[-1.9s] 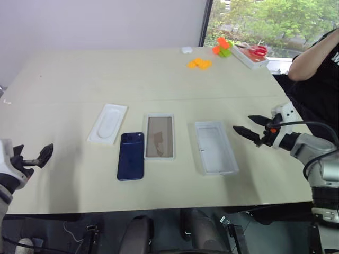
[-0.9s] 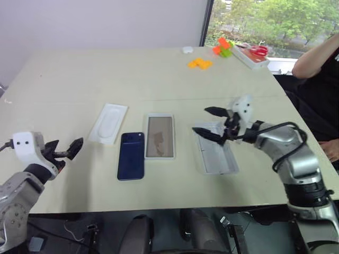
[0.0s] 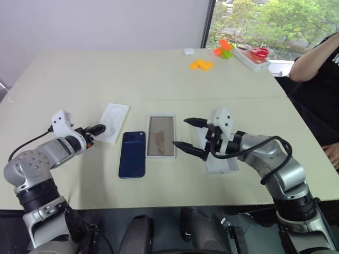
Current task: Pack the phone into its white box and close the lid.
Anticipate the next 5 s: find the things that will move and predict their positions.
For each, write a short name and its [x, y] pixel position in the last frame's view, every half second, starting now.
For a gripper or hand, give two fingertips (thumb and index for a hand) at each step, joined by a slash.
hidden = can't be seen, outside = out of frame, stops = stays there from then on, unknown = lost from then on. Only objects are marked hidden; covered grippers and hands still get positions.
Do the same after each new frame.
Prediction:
white moulded insert tray: [111, 123] [110, 119] [113, 117] [148, 124] [157, 129] [159, 133] [159, 133] [161, 134] stops
left gripper: [105, 126]/[99, 133] [100, 131]/[98, 134] [102, 129]/[101, 132] [136, 134]/[135, 139] [145, 140]/[146, 144] [147, 142]/[149, 148] [147, 142]/[148, 148] [151, 142]/[149, 149] [144, 139]/[137, 149] [133, 152]/[121, 152] [121, 168]/[106, 156]
right gripper: [172, 142]/[183, 121] [172, 143]/[183, 121] [172, 145]/[183, 122] [181, 141]/[191, 119] [181, 141]/[192, 119] [180, 141]/[190, 119] [180, 141]/[190, 120] [179, 141]/[190, 120] [177, 140]/[188, 119] [169, 142]/[176, 128] [160, 144]/[162, 140]

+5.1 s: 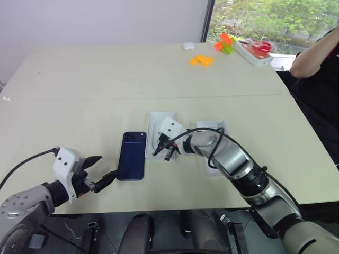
dark blue phone: [132, 155] [132, 155] [132, 154] [132, 154] [132, 154] [129, 153] [128, 154] [126, 151] [121, 139] [127, 135] [133, 134]
left gripper: [119, 171]/[103, 157] [121, 168]/[107, 160] [122, 165]/[113, 166] [129, 160]/[122, 166] [137, 159]/[130, 165] [142, 158]/[135, 164] [131, 157]/[127, 162] [128, 157]/[125, 160] [123, 145]/[121, 148] [130, 141]/[128, 145] [135, 141]/[132, 144]
right gripper: [158, 144]/[159, 142] [156, 152]/[157, 150] [152, 159]/[153, 157] [146, 156]/[147, 154] [141, 157]/[142, 155] [139, 157]/[140, 155] [139, 157]/[140, 155] [150, 152]/[151, 150] [160, 140]/[161, 138] [161, 144]/[162, 142] [161, 158]/[162, 156]

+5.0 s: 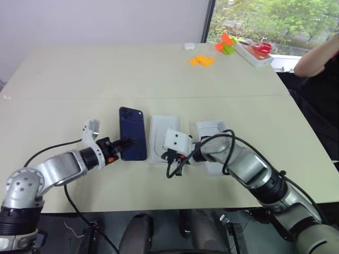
dark blue phone: [133, 134] [154, 133] [161, 135] [162, 137] [161, 138] stops
left gripper: [135, 141]/[132, 144] [155, 138]/[153, 141] [163, 139]/[160, 142] [167, 139]/[163, 142] [171, 139]/[163, 143] [165, 138]/[157, 143] [153, 132]/[148, 136] [144, 128]/[140, 131] [135, 133]/[123, 130] [129, 138]/[111, 130] [135, 144]/[132, 146]
right gripper: [161, 158]/[162, 156] [178, 147]/[179, 145] [192, 146]/[193, 144] [193, 147]/[194, 145] [191, 149]/[192, 147] [190, 150]/[191, 148] [189, 149]/[190, 147] [189, 148]/[190, 147] [187, 144]/[188, 142] [186, 141]/[187, 139] [179, 146]/[180, 144]

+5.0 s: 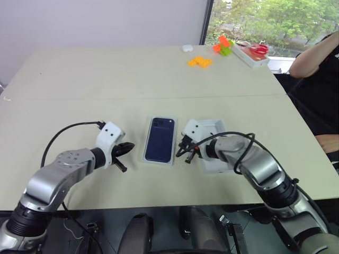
white moulded insert tray: [160, 140] [164, 141] [171, 144] [172, 147] [175, 153] [178, 152] [180, 153] stops
dark blue phone: [160, 140] [164, 140] [171, 144] [172, 147] [175, 152] [178, 151] [180, 152] stops
white box base with brown interior: [160, 141] [164, 141] [171, 145] [172, 148] [175, 153] [178, 152] [180, 153] stops
left gripper: [135, 144]/[132, 146] [148, 153]/[147, 155] [156, 158]/[154, 159] [158, 161]/[157, 163] [164, 169]/[163, 171] [164, 165]/[162, 167] [161, 161]/[159, 162] [162, 165]/[161, 167] [160, 166]/[159, 168] [156, 166]/[155, 168] [153, 167]/[151, 169]
right gripper: [179, 146]/[180, 144] [179, 149]/[180, 147] [186, 156]/[187, 153] [189, 158]/[190, 156] [194, 161]/[195, 159] [194, 163]/[196, 161] [192, 169]/[193, 167] [194, 168]/[195, 166] [197, 166]/[198, 163] [202, 164]/[203, 159] [199, 148]/[211, 140]

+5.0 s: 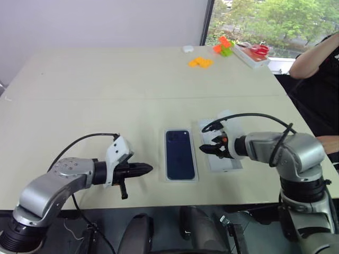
white box lid with phone picture: [220, 145] [216, 140] [184, 140] [151, 140] [153, 143] [162, 146] [165, 149] [171, 150] [175, 150] stops
left gripper: [153, 167]/[151, 169] [155, 168]/[153, 170] [134, 154]/[133, 156] [114, 140]/[112, 142] [140, 141]/[138, 142] [147, 142]/[145, 144] [132, 141]/[130, 143] [148, 155]/[147, 156] [161, 163]/[160, 165] [160, 162]/[158, 163] [159, 160]/[157, 162]
right gripper: [199, 148]/[211, 140] [204, 148]/[203, 143] [175, 138]/[176, 138] [145, 128]/[149, 132] [158, 124]/[162, 127] [179, 123]/[181, 124] [189, 138]/[190, 136] [188, 143]/[189, 141] [190, 146]/[191, 144] [191, 151]/[192, 149] [192, 156]/[193, 155]
human hand: [317, 139]/[324, 152] [317, 139]/[324, 152] [313, 136]/[320, 150] [309, 134]/[317, 148] [311, 135]/[319, 149] [311, 134]/[318, 148] [311, 134]/[319, 148] stops

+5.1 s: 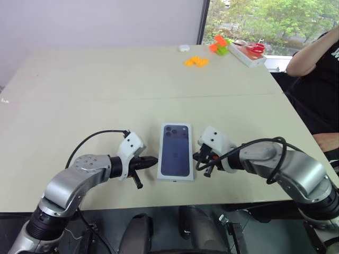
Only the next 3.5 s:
left gripper: [158, 160]/[157, 161] [158, 160]/[157, 162] [159, 162]/[157, 163] [160, 163]/[158, 165] [161, 163]/[159, 164] [163, 162]/[162, 164] [168, 152]/[166, 153] [172, 141]/[171, 142]
right gripper: [192, 157]/[193, 156] [192, 157]/[193, 156] [192, 157]/[194, 155] [193, 156]/[194, 154] [194, 156]/[195, 154] [196, 158]/[197, 156] [194, 165]/[195, 164] [192, 173]/[193, 171]

